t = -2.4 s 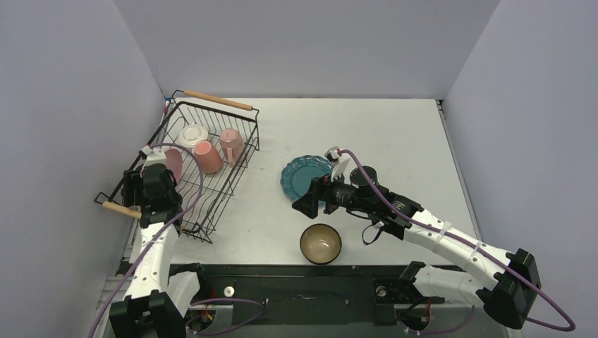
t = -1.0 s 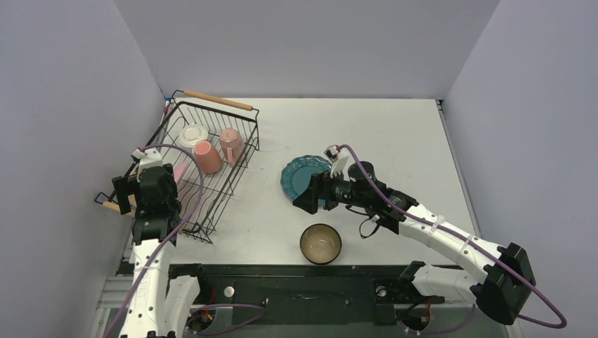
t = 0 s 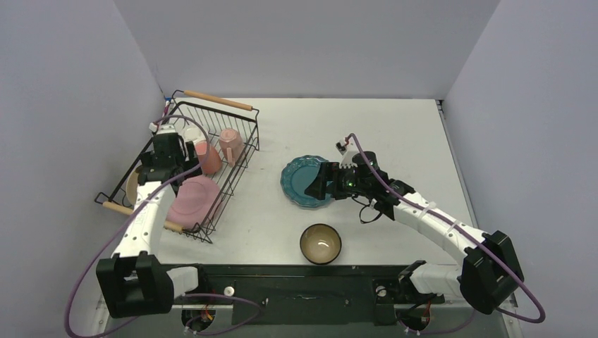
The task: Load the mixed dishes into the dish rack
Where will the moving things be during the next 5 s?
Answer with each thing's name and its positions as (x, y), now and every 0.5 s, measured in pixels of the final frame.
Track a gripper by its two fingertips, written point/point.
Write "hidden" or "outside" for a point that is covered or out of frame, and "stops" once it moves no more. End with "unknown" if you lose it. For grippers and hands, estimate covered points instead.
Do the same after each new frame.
pink plate: (192, 202) (192, 202) (192, 202) (192, 201) (192, 201) (190, 201) (187, 201) (180, 202) (165, 195) (159, 186) (165, 182)
robot's left gripper: (162, 177)/(190, 170) (175, 182)/(200, 170) (185, 179)/(212, 173) (189, 180)/(215, 181) (189, 179)/(213, 181) (187, 182)/(211, 186) (181, 177)/(206, 179) (172, 179)/(195, 180) (157, 182)/(178, 184) (154, 182)/(162, 183) (149, 178)/(149, 178)
robot's right gripper: (306, 191)/(322, 190) (289, 185)/(307, 182) (286, 186)/(305, 184) (301, 186)/(320, 185) (307, 186)/(326, 186) (306, 186)/(325, 186) (306, 187)/(324, 187) (305, 187)/(322, 187) stops

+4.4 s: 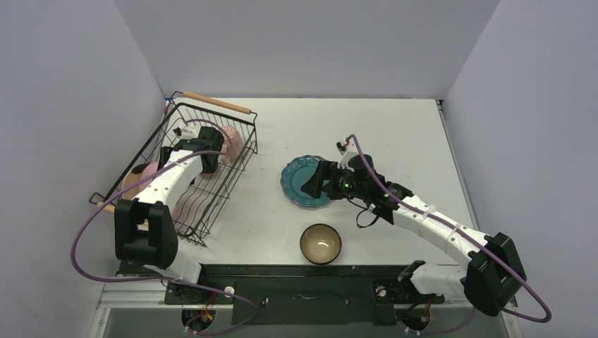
pink plate: (157, 188) (163, 183) (174, 176) (193, 185) (207, 200) (210, 201) stops
robot's left gripper: (154, 182)/(166, 183) (151, 181)/(151, 181) (156, 170)/(156, 170) (173, 170)/(173, 170) (189, 177)/(189, 177) (189, 180)/(195, 185) (182, 180)/(207, 196) (175, 168)/(208, 178) (187, 170)/(220, 173) (204, 176)/(236, 177) (222, 182)/(251, 184)
robot's right gripper: (303, 188)/(320, 188) (302, 189)/(319, 190) (304, 186)/(320, 187) (304, 184)/(320, 185) (304, 184)/(320, 186) (302, 186)/(318, 188) (301, 186)/(319, 188) (306, 185)/(326, 188) (324, 183)/(341, 192) (327, 185)/(342, 195) (323, 187)/(334, 196)

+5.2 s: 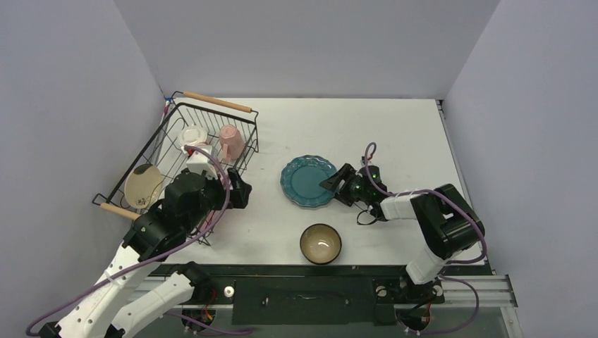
teal scalloped plate: (309, 181) (309, 179) (310, 178) (309, 174) (303, 167) (288, 170) (275, 174) (261, 178) (202, 164) hidden hidden
robot's left gripper: (221, 185)/(250, 186) (224, 183)/(251, 183) (224, 182)/(252, 182) (247, 184)/(272, 183) (254, 175)/(273, 166) (264, 170)/(274, 163) (261, 168)/(262, 168) (245, 166)/(246, 166) (183, 150)/(185, 150) (164, 152)/(166, 152) (175, 179)/(177, 180)
robot's right gripper: (322, 184)/(330, 192) (327, 184)/(328, 185) (330, 182)/(330, 182) (332, 180)/(332, 180) (330, 173)/(330, 173) (312, 179)/(312, 179) (308, 176)/(308, 176) (292, 171)/(296, 173) (304, 155)/(312, 158) (313, 169)/(322, 173) (314, 176)/(323, 180)

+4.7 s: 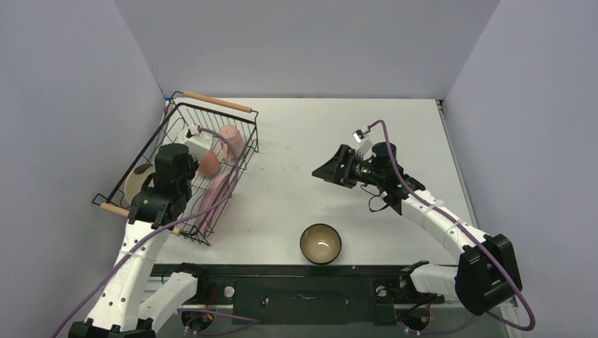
dark blue bowl with tan interior: (320, 244) (320, 244) (320, 244) (320, 244) (320, 244) (320, 244) (320, 244) (320, 244) (316, 238) (321, 211) (324, 189)
robot's left gripper: (170, 165)/(172, 166) (175, 179)/(177, 180) (186, 179)/(188, 179) (183, 180)/(188, 183) (175, 172)/(192, 180) (170, 166)/(199, 177) (188, 155)/(220, 165) (226, 164)/(248, 170) (245, 173)/(262, 177) (269, 179)/(283, 180) (300, 190)/(313, 191)
robot's right gripper: (314, 173)/(323, 177) (313, 177)/(321, 181) (311, 178)/(319, 183) (310, 178)/(318, 183) (310, 178)/(317, 183) (309, 196)/(322, 198) (317, 216)/(335, 214) (320, 234)/(337, 232) (329, 237)/(330, 237) (336, 213)/(337, 213) (327, 192)/(327, 192)

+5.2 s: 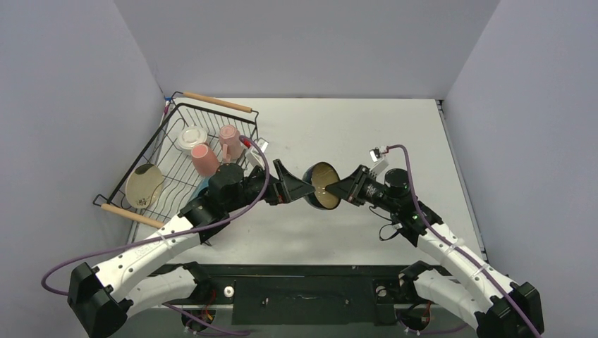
dark blue bowl with tan interior: (321, 186) (321, 186) (319, 185) (317, 185) (308, 185) (278, 169) (247, 164) (217, 168) (186, 171) (181, 176) (182, 177)
robot's left gripper: (300, 189)/(314, 187) (305, 188)/(317, 184) (311, 193)/(321, 191) (307, 192)/(317, 192) (294, 191)/(306, 190) (270, 182)/(285, 180) (204, 147)/(226, 143) (163, 151)/(187, 148) (164, 163)/(186, 162) (165, 174)/(186, 173) (167, 176)/(187, 175)
robot's right gripper: (326, 188)/(327, 188) (326, 188)/(326, 188) (330, 188)/(330, 188) (325, 187)/(326, 187) (310, 179)/(318, 180) (308, 168)/(320, 171) (323, 162)/(337, 166) (329, 177)/(342, 181) (327, 183)/(340, 187) stops

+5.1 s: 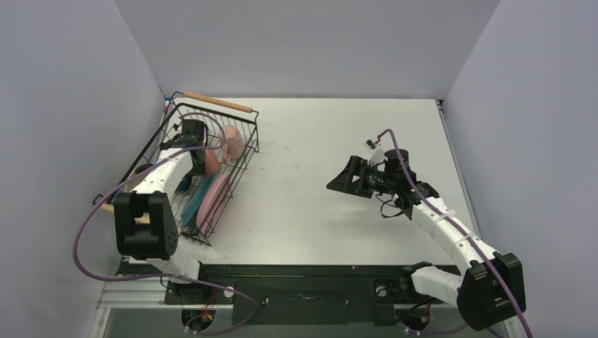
coral pink mug: (206, 160) (208, 159) (212, 158) (215, 158) (215, 157) (215, 157) stops
robot's left gripper: (168, 175)/(188, 174) (166, 175)/(188, 174) (165, 174)/(190, 173) (164, 175)/(191, 171) (164, 171)/(191, 165) (163, 166)/(182, 152) (166, 174)/(185, 157) (175, 173)/(195, 161) (174, 176)/(197, 164) (164, 163)/(189, 150) (174, 126)/(204, 121)
robot's right gripper: (328, 186)/(341, 189) (328, 186)/(341, 190) (328, 186)/(341, 190) (327, 185)/(340, 189) (327, 185)/(339, 190) (327, 185)/(339, 190) (327, 185)/(339, 190) (328, 184)/(340, 189) (327, 184)/(340, 189) (328, 185)/(341, 190) (347, 167)/(366, 170)

